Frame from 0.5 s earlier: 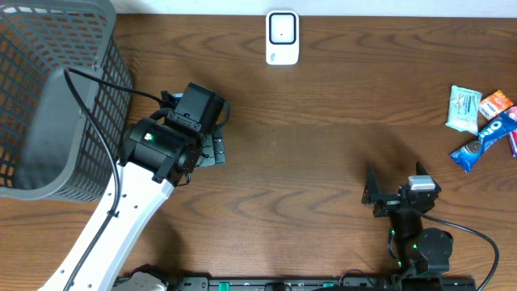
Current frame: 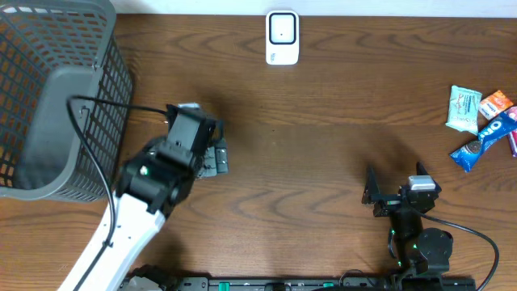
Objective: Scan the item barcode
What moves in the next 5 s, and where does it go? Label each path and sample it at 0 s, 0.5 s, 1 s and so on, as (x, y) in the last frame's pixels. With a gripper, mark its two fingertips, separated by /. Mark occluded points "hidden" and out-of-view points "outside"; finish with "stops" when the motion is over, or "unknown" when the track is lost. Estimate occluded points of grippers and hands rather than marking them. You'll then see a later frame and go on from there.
left gripper: (178, 139)/(222, 140) (174, 149)/(218, 152) (171, 159)/(213, 164) (165, 166)/(207, 173) (148, 165)/(192, 169) (132, 164)/(178, 164) (127, 164)/(174, 162) stops

